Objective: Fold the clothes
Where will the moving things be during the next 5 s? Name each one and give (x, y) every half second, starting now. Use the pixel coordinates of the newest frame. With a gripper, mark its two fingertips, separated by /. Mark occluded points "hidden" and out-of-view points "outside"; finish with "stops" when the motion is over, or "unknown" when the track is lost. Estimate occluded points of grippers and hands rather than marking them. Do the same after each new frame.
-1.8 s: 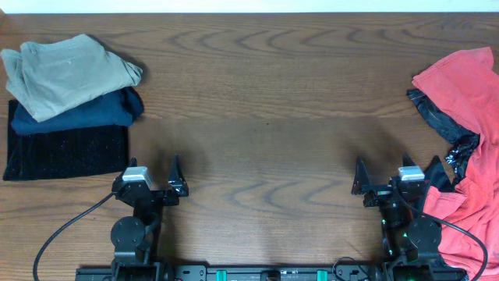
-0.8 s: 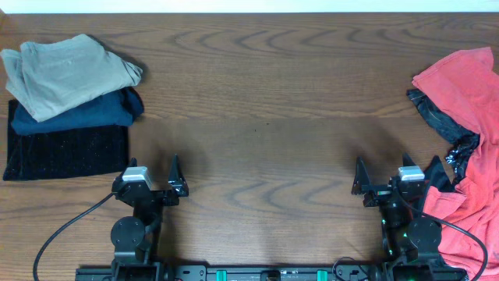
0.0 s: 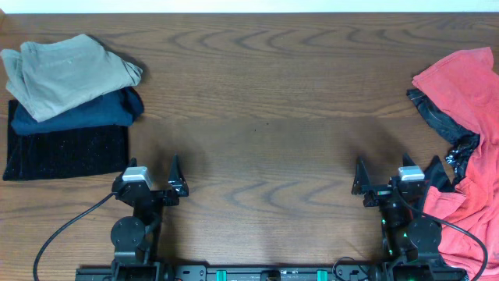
black patterned jersey: (446, 155) (446, 155) (446, 155) (446, 155) (443, 158) (441, 160) (436, 162) (416, 162) (396, 162) (384, 162) (384, 162)
red t-shirt: (470, 152) (470, 152) (470, 152) (470, 152) (468, 151) (466, 150) (462, 150) (454, 151) (445, 152) stops
robot's left gripper: (137, 161)/(177, 161) (137, 161)/(177, 161) (148, 166)/(187, 165) (147, 164)/(187, 159) (148, 163)/(187, 157) (148, 163)/(187, 157) (149, 161)/(188, 155) (148, 154)/(187, 149) (151, 150)/(187, 139) (183, 155)/(214, 144) (224, 151)/(255, 149)
robot's right gripper: (360, 158)/(402, 155) (359, 158)/(401, 155) (361, 161)/(403, 159) (368, 154)/(409, 157) (405, 165)/(434, 177) (413, 180)/(425, 186) (394, 159)/(394, 159) (330, 121)/(350, 117) (350, 141)/(383, 143) (353, 166)/(376, 168) (370, 174)/(370, 174)

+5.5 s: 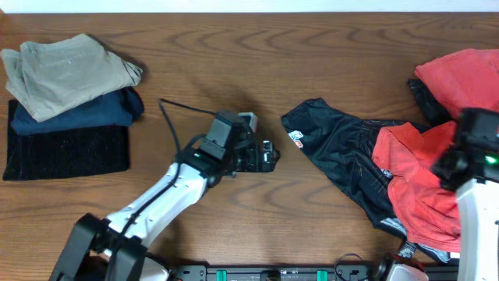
black patterned jersey: (384, 162) (384, 162) (384, 162) (384, 162) (374, 160) (365, 158) (363, 158) (334, 141) (310, 127) (312, 127) (316, 127)
red t-shirt: (446, 155) (446, 155) (446, 155) (446, 155) (439, 155) (433, 156) (433, 156) (434, 152) (434, 148) (436, 149) (442, 155)
robot's left gripper: (253, 155)/(284, 158) (291, 167)/(320, 174) (309, 160)/(336, 162) (324, 154)/(327, 153) (295, 144)/(296, 144) (280, 137)/(280, 137) (274, 136)/(275, 136) (195, 88)/(196, 88) (185, 81)/(185, 81) (185, 88)/(185, 87) (185, 89)/(185, 89)
robot's right gripper: (465, 178)/(465, 178) (463, 172)/(474, 185) (429, 161)/(444, 172) (423, 162)/(438, 173) (411, 167)/(431, 181) (380, 160)/(401, 172) (387, 165)/(387, 165) outside outside (411, 134)/(432, 145) (404, 149)/(404, 149)

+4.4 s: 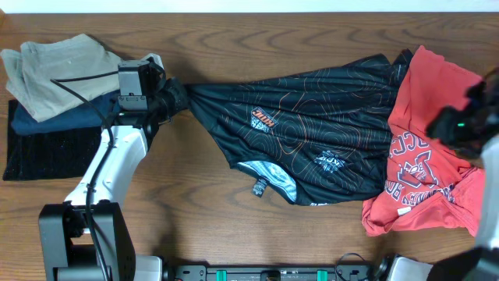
black patterned jersey: (311, 127) (315, 127) (319, 127) (320, 127) (315, 121) (311, 115) (309, 112) (309, 112) (287, 109) (268, 106) (265, 105)
red t-shirt: (434, 148) (441, 154) (447, 159) (447, 168) (446, 169) (446, 170) (446, 170) (446, 170) (440, 169) stops
robot's left gripper: (185, 87)/(185, 87) (185, 89)/(185, 88) (185, 90)/(185, 90) (185, 88)/(185, 88) (188, 72)/(189, 72) (168, 74)/(202, 62) (224, 147)/(258, 139) (270, 178)/(299, 174) (237, 170)/(238, 170) (152, 151)/(173, 133) (206, 170)/(230, 160)
robot's right gripper: (426, 128)/(446, 140) (393, 143)/(406, 147) (491, 146)/(491, 146) outside (418, 132)/(424, 135) (405, 145)/(415, 150) (405, 147)/(415, 151) (404, 149)/(414, 153) (404, 149)/(414, 154) (404, 150)/(415, 154) (389, 152)/(400, 155)

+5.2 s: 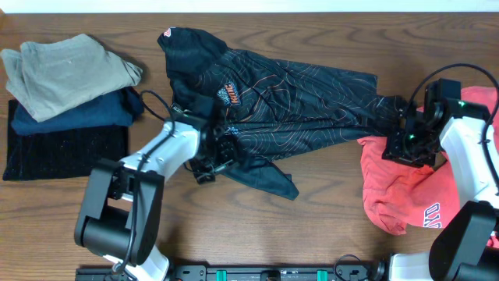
black patterned jersey: (265, 105) (263, 107) (253, 114) stops
red t-shirt: (437, 168) (437, 168) (438, 166) (443, 164) (447, 164) stops
robot's left gripper: (218, 178)/(241, 168) (234, 178)/(235, 178) (181, 166)/(181, 166) stops
robot's right gripper: (384, 156)/(395, 160) (385, 160)/(395, 163) (364, 170)/(368, 171) (368, 178)/(378, 182) (418, 164)/(430, 175) (354, 135)/(375, 139) (341, 129)/(353, 131) (340, 126)/(350, 129) (355, 119)/(356, 119) (350, 125)/(364, 129) (348, 135)/(363, 140)

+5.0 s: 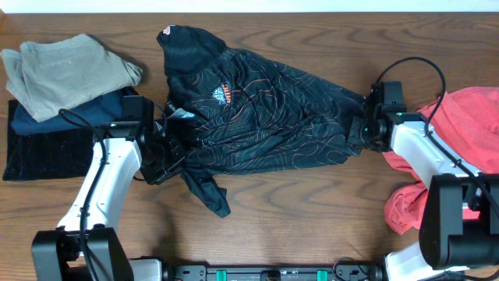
black patterned jersey: (251, 116) (251, 116) (252, 115) (257, 114) (260, 109) (261, 108) stops
robot's right gripper: (348, 135)/(363, 140) (343, 137)/(356, 140) (346, 135)/(352, 136) (359, 85)/(359, 85) (369, 84)/(404, 98) (349, 157)/(371, 166) (347, 148)/(350, 149) (367, 162)/(367, 162) (358, 138)/(383, 149) (357, 162)/(381, 172) (357, 150)/(381, 165)

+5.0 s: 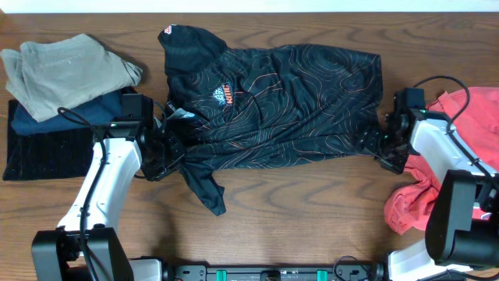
black patterned jersey: (265, 107) (265, 107) (265, 107) (265, 107) (265, 107) (263, 99) (256, 88) (269, 99) (282, 109) (286, 105) (286, 92)
robot's left gripper: (182, 164)/(183, 163) (180, 163)/(181, 163) (180, 163)/(181, 163) (180, 163)/(181, 163) (180, 164)/(180, 164) (177, 157)/(178, 157) (157, 114)/(158, 114) (111, 76)/(113, 76) (127, 46)/(128, 45) outside outside
robot's right gripper: (357, 150)/(381, 165) (358, 142)/(380, 156) (358, 147)/(377, 159) (364, 157)/(367, 158) (369, 144)/(369, 144) (406, 121)/(406, 121) (436, 94)/(436, 94) outside outside outside outside

